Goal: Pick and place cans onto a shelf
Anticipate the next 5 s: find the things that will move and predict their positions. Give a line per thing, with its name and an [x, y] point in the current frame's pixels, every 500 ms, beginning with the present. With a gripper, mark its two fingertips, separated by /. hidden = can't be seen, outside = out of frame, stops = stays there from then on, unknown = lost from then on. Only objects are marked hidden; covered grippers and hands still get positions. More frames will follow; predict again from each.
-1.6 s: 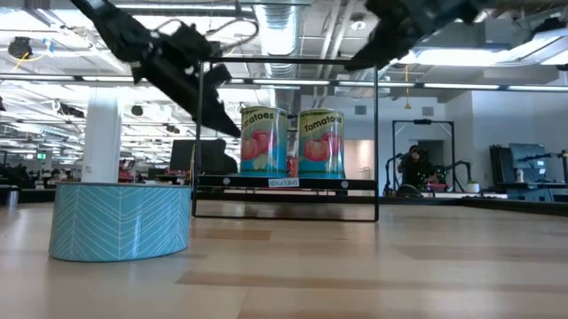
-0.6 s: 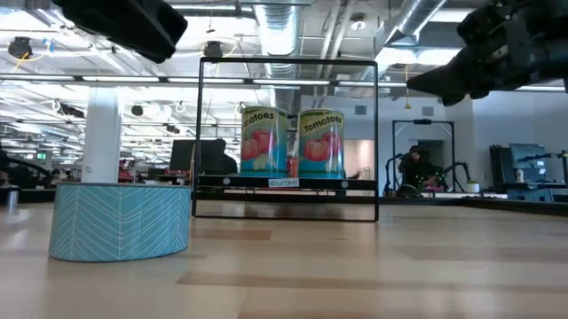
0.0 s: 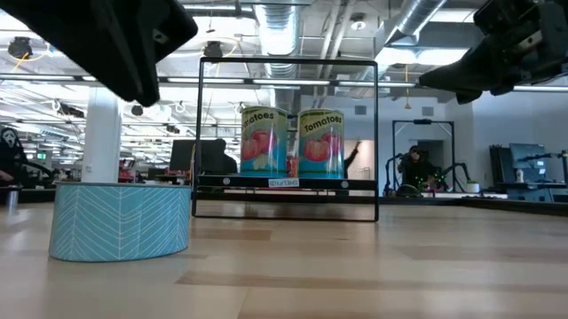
blue chevron-patterned oval tin: [121, 222] [127, 221] [134, 220] [135, 219] [136, 219] [186, 115] [240, 9] [249, 91] [249, 129] hidden hidden
robot's left gripper: [148, 102]/[134, 99] [103, 168]/[46, 165] [104, 172]/[91, 171] [140, 168]/[104, 169] [128, 208]/[88, 220] [149, 145]/[149, 145] outside [255, 83]/[255, 83] [252, 120]/[252, 120] [276, 154]/[276, 154] [270, 163]/[270, 163]
robot's right gripper: [422, 80]/[421, 80] [427, 69]/[426, 69] [427, 68]/[426, 69] [427, 68]/[426, 69] [427, 68]/[426, 68] [427, 69]/[426, 69] [427, 69]/[427, 70] [427, 69]/[427, 69] [407, 38]/[407, 39] [398, 48]/[398, 48] [398, 50]/[398, 50]

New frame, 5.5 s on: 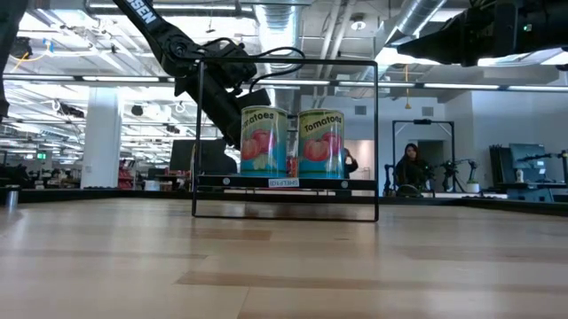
robot's left gripper: [269, 163]/[270, 163] [278, 119]/[278, 119] [211, 68]/[211, 68] [55, 21]/[55, 21] outside outside outside [165, 44]/[165, 44] [247, 91]/[247, 91] [263, 112]/[263, 112] [259, 116]/[259, 116]
robot's right gripper: [399, 50]/[398, 50] [401, 43]/[400, 43] [405, 32]/[404, 32] [406, 34]/[405, 34] [407, 38]/[406, 38] [412, 28]/[412, 28] [412, 29]/[412, 29] [412, 29]/[411, 29] [403, 37]/[403, 37] stops

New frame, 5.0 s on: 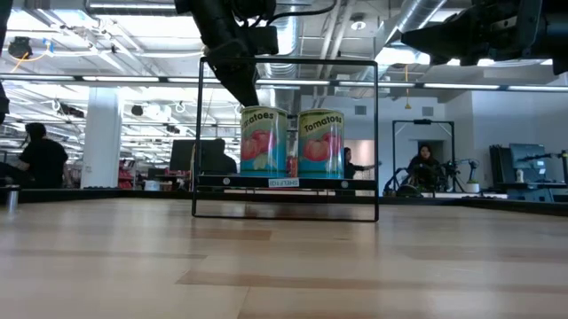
robot's left gripper: [259, 116]/[259, 116] [263, 114]/[263, 114] [273, 109]/[273, 109] [288, 125]/[288, 125] [278, 129]/[278, 129] [274, 124]/[274, 124] [259, 107]/[259, 107] [231, 99]/[231, 99] [203, 104]/[203, 104] [176, 106]/[176, 106] [160, 99]/[160, 99]
robot's right gripper: [404, 38]/[403, 38] [404, 38]/[403, 38] [404, 37]/[403, 38] [404, 39]/[403, 39] [404, 41]/[404, 41] [404, 41]/[403, 41] [401, 45]/[401, 46] [390, 80]/[389, 81] [399, 107]/[399, 107] [409, 110]/[409, 110] [425, 100]/[425, 100]

